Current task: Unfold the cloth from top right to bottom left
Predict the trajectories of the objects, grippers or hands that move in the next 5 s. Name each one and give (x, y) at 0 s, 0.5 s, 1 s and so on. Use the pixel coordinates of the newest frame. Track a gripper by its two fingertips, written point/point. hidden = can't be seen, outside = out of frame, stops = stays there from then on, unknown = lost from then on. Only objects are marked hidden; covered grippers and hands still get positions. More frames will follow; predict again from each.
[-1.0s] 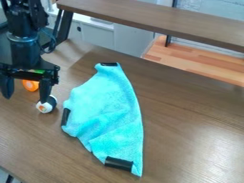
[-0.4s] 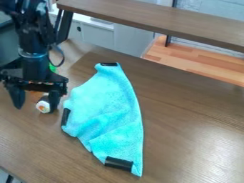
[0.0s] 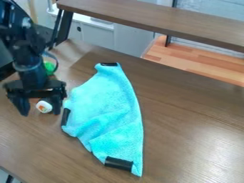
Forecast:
turquoise cloth: (108, 118) (108, 118) (108, 118) (107, 118) (104, 119) (102, 119) (102, 118) (106, 119) (106, 119) (107, 117) (112, 114)
black robot gripper: (26, 116)/(57, 114) (35, 122)/(64, 119) (42, 124)/(71, 121) (50, 126)/(75, 124) (57, 123)/(70, 122) (55, 115)/(65, 114) (58, 105)/(65, 104) (84, 95)/(91, 94) (107, 90)/(114, 90) (125, 87)/(132, 86) (140, 85)/(147, 83)

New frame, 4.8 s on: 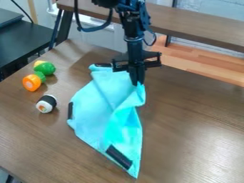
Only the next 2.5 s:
turquoise cloth: (108, 115) (117, 113) (125, 113) (134, 115) (136, 117) (136, 117)
black robot gripper: (135, 86)/(142, 84) (147, 83)/(154, 82) (160, 82)/(167, 82) (174, 84)/(182, 84) (162, 77)/(179, 74) (148, 68)/(172, 63)

